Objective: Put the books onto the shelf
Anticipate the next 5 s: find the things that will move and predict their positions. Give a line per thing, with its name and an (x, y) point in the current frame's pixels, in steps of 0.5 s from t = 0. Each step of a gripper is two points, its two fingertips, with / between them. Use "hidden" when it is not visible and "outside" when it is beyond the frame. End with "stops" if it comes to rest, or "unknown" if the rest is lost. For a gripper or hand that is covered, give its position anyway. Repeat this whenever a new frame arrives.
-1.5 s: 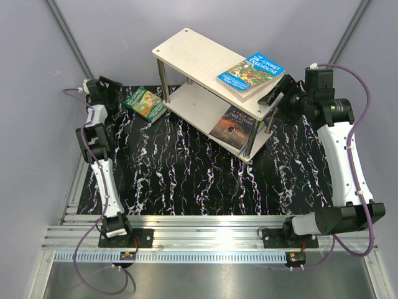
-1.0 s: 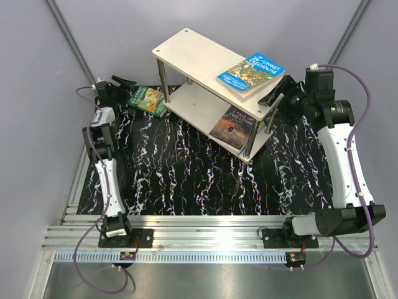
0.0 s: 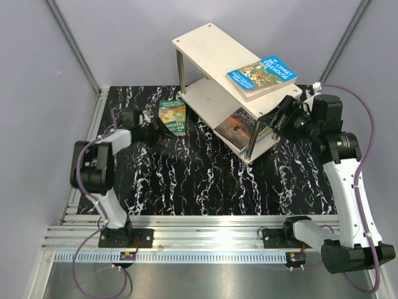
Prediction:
green paperback book: (172, 118) (172, 118) (172, 118) (176, 118) (179, 118) (186, 118) (191, 117) (195, 116) (198, 115) stops
robot's left gripper: (166, 147)/(176, 136) (144, 118)/(157, 107) (155, 126)/(167, 116) (163, 121)/(175, 111) (166, 119)/(177, 108) (175, 117)/(182, 104) (180, 115)/(183, 106) (185, 118)/(186, 117) (190, 117)/(190, 117) (160, 124)/(160, 124) (171, 112)/(178, 99)
robot's right gripper: (260, 120)/(274, 129) (264, 138)/(280, 147) (265, 138)/(280, 148) (263, 134)/(279, 145) (263, 135)/(279, 145) (263, 135)/(280, 145) (263, 136)/(280, 145) (263, 136)/(280, 146) (263, 138)/(280, 147) (263, 141)/(279, 150) (261, 141)/(277, 151)

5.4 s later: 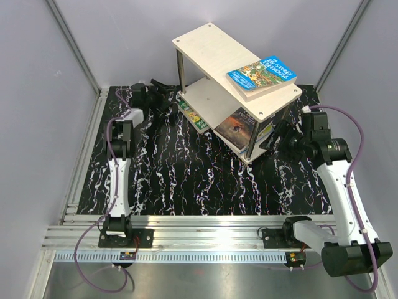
green paperback book: (198, 115) (198, 115) (200, 116) (203, 119) (205, 121) (206, 124) (210, 129) (213, 133) stops
blue paperback book: (261, 75) (261, 75) (261, 75) (261, 75) (261, 75) (261, 75) (261, 75) (261, 75) (254, 77) (258, 74) (271, 68)
dark A Tale of Two Cities book: (241, 128) (241, 128) (241, 128) (241, 128) (241, 128) (241, 128) (241, 128) (240, 128) (233, 128) (236, 125) (250, 119)
robot's left gripper: (171, 103)/(175, 89) (175, 100)/(177, 87) (179, 104)/(179, 92) (194, 160)/(201, 153) (180, 134)/(192, 125) (183, 114)/(192, 105) (188, 118)/(196, 111) (185, 157)/(195, 152) (173, 141)/(185, 133) (171, 146)/(182, 139) (170, 149)/(182, 142)
robot's right gripper: (261, 146)/(277, 156) (258, 145)/(274, 156) (259, 147)/(275, 157) (260, 152)/(276, 161) (258, 153)/(275, 162) (259, 155)/(275, 165) (259, 157)/(275, 167) (257, 159)/(272, 169) (219, 170)/(235, 175) (214, 174)/(232, 180) (249, 156)/(263, 169)

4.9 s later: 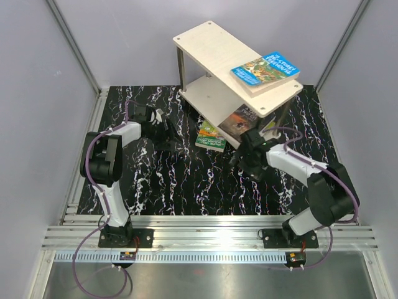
green paperback book: (213, 133) (213, 133) (213, 133) (213, 133) (212, 132) (207, 138) (197, 139) (186, 104) (227, 54) (281, 30) (295, 38)
two-tier wooden shelf: (234, 88) (246, 85) stops
blue paperback book: (265, 71) (288, 59) stops
dark A Tale of Two Cities book: (243, 122) (268, 110) stops
robot's left gripper: (170, 149)/(182, 142) (170, 151)/(182, 144) (172, 146)/(183, 139) (180, 130)/(191, 124) (197, 134)/(208, 131) (195, 147)/(203, 145) (185, 169)/(194, 167) (163, 132)/(182, 128) (144, 159)/(164, 152) (141, 168)/(160, 160) (145, 167)/(164, 160)
robot's right gripper: (232, 167)/(249, 178) (256, 147)/(269, 161) (256, 166)/(269, 179) (221, 146)/(237, 154) (212, 134)/(225, 139) (219, 140)/(219, 140) (204, 149)/(204, 149) (204, 105)/(204, 105) (263, 30)/(263, 30) (296, 33)/(296, 33) (302, 56)/(302, 56)

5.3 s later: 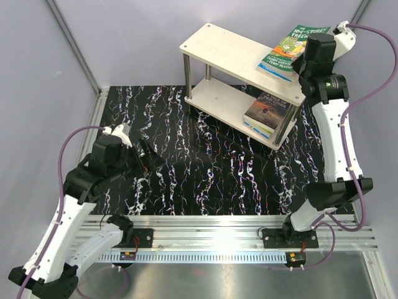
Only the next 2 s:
green paperback book: (295, 51) (294, 59) stops
robot's left gripper: (145, 168)/(164, 161) (145, 168)/(165, 161) (148, 163)/(167, 155) (125, 139)/(149, 134) (116, 164)/(137, 160)
robot's right gripper: (303, 60)/(303, 60) (293, 55)/(312, 71) (284, 87)/(301, 98) (271, 168)/(285, 171) (278, 186)/(295, 190)

